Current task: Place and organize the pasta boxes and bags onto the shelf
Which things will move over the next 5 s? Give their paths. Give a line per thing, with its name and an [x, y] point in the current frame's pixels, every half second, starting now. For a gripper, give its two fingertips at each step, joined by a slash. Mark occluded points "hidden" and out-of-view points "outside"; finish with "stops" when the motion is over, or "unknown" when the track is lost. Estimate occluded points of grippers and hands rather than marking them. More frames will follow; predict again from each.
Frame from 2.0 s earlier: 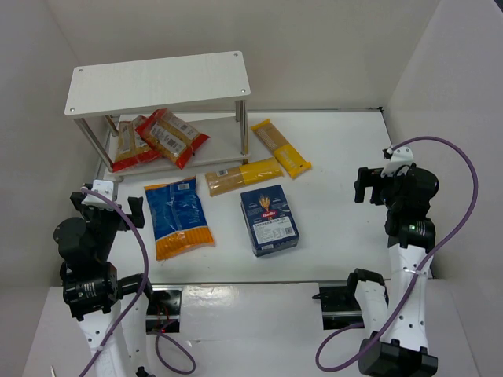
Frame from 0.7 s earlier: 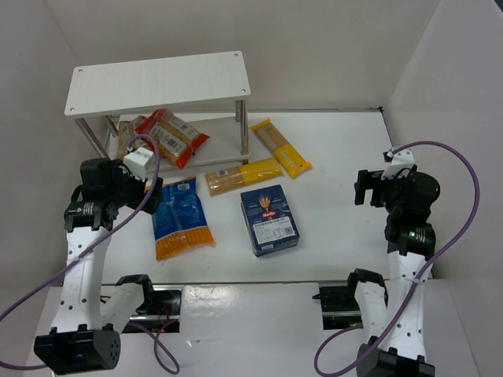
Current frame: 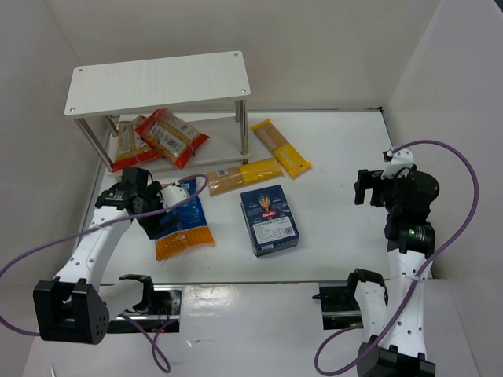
blue and orange pasta bag: [178, 218] [178, 218] [178, 218] [178, 218] [178, 218] [178, 214] [176, 208] [171, 195] [177, 181] [190, 174] [201, 168]
robot's left gripper: [150, 208]/[163, 231] [159, 209]/[164, 237] [174, 216]/[172, 244] [181, 216]/[177, 243] [184, 224]/[180, 243] [184, 225]/[184, 225] [180, 212]/[180, 212] [166, 191]/[166, 191] [178, 169]/[178, 169] [197, 171]/[197, 171] [205, 166]/[205, 166]

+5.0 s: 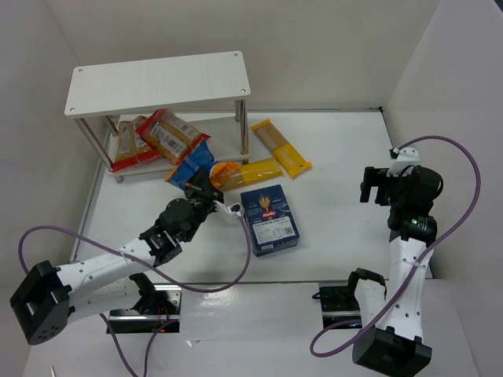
blue and orange pasta bag: [201, 168] [204, 159] [197, 142] [201, 132] [200, 130] [206, 135] [211, 137] [214, 136] stops
robot's left gripper: [204, 166]/[204, 166] [207, 155]/[207, 155] [202, 138]/[202, 138] [207, 131]/[207, 131] [205, 128]/[205, 128] [213, 140]/[213, 140] [217, 138]/[217, 138] [218, 137]/[218, 137] [216, 133]/[215, 135] [218, 129]/[212, 135] [213, 147]/[206, 156]
robot's right gripper: [362, 184]/[393, 183] [362, 184]/[393, 183] [365, 185]/[395, 185] [368, 185]/[399, 186] [371, 185]/[402, 186] stops

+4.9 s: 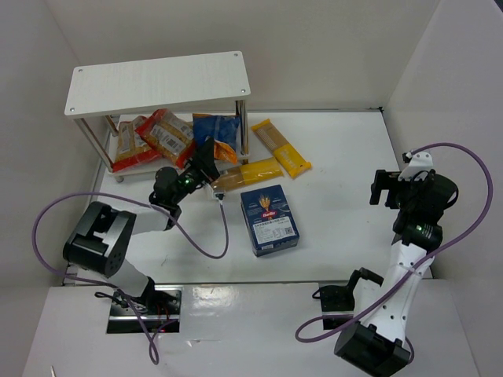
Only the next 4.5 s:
robot's left gripper: [213, 139]/[207, 147] [199, 154]/[198, 172] [157, 158]/[177, 180] [113, 176]/[148, 185] [102, 186]/[137, 190] [109, 187]/[143, 192] stops

